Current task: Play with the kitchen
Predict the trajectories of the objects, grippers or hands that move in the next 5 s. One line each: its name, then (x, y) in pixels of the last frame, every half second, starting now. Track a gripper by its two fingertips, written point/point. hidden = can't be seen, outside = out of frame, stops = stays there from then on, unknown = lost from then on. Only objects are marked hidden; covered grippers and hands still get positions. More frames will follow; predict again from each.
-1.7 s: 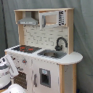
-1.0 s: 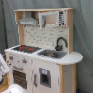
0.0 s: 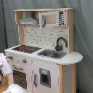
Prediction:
white robot gripper: (9, 57)/(14, 66) (8, 53)/(13, 62) (7, 49)/(12, 59) (6, 45)/(10, 56) (5, 42)/(9, 53) (4, 38)/(8, 50) (5, 31)/(9, 44) (6, 24)/(10, 37) (9, 19)/(13, 31) (15, 16)/(19, 29) (22, 14)/(25, 28)

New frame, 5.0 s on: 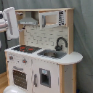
white robot gripper: (22, 14)/(25, 28) (29, 13)/(31, 27) (34, 14)/(34, 27) (37, 15)/(37, 27) (41, 19)/(41, 27) (49, 22)/(48, 26) (54, 24)/(54, 26) (57, 25)/(57, 26) (54, 22)/(54, 24) (49, 21)/(49, 22) (46, 21)/(46, 22)

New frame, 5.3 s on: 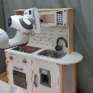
white toy microwave door: (51, 19) (50, 19) (50, 18) (50, 18) (51, 18) (52, 18) (53, 17) stops
white robot gripper: (43, 20)/(43, 21) (42, 19)/(42, 20) (42, 19)/(42, 20) (41, 18)/(41, 19) (41, 18)/(41, 19) (43, 17)/(43, 19) (45, 17)/(45, 18) (42, 17)/(42, 18) (41, 19)/(41, 20) (31, 18)/(31, 19) (27, 18)/(27, 19)

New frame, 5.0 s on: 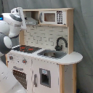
white robot gripper: (27, 18)/(27, 19) (23, 19)/(24, 23) (16, 22)/(19, 30) (8, 26)/(12, 34) (2, 34)/(7, 42) (2, 40)/(8, 48) (2, 47)/(8, 54) (1, 51)/(7, 58) (0, 53)/(5, 61) (1, 55)/(7, 63) (6, 56)/(11, 64)

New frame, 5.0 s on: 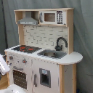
white robot gripper: (6, 56)/(11, 64) (10, 57)/(15, 66) (14, 59)/(18, 68) (16, 59)/(20, 68) (17, 58)/(21, 67) (18, 57)/(23, 67) (20, 57)/(24, 66) (22, 57)/(25, 67) (23, 58)/(25, 67) (23, 57)/(26, 66) (23, 56)/(26, 66)

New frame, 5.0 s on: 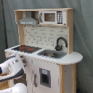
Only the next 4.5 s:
white robot gripper: (23, 56)/(26, 66) (24, 58)/(27, 66) (24, 58)/(27, 66) (26, 61)/(27, 62) (26, 60)/(27, 65) (25, 58)/(27, 68) (25, 57)/(26, 67) (25, 57)/(25, 67) (25, 58)/(24, 66) (25, 58)/(24, 65)

